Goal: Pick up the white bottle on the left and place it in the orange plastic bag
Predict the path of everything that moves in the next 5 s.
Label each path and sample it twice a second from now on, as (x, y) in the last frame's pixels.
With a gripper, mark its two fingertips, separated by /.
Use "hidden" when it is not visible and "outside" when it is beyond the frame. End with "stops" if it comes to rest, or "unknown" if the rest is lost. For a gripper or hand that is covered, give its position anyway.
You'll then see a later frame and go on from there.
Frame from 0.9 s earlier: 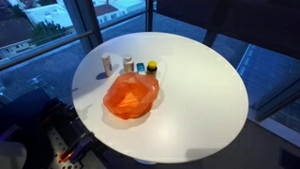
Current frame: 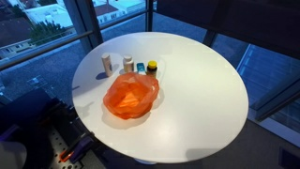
tall white bottle with blue logo: (107, 65) (107, 65) (107, 65) (107, 65) (107, 65) (107, 65) (107, 65) (107, 65) (107, 64) (111, 58) (121, 50)
gripper: (117, 0)/outside (125, 13)/(111, 4) (123, 36)/(110, 27) (115, 49)/(100, 42) (113, 51)/(98, 44) (110, 57)/(95, 49) (110, 58)/(95, 51) (109, 60)/(96, 55) (107, 61)/(101, 59) (111, 55)/(105, 53) (121, 45)/(116, 43)

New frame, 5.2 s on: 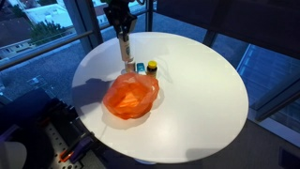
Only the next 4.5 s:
tall white bottle with blue logo: (125, 47) (133, 50) (135, 62) (135, 74) (141, 80) (142, 83) stops
gripper: (126, 41)/(120, 39) (135, 44)/(129, 40) (135, 58)/(130, 54) (136, 69)/(132, 65) (143, 74)/(139, 70) (144, 78)/(140, 74) (145, 79)/(136, 71) (143, 72)/(129, 60) (141, 53)/(126, 43) (134, 20)/(116, 13)

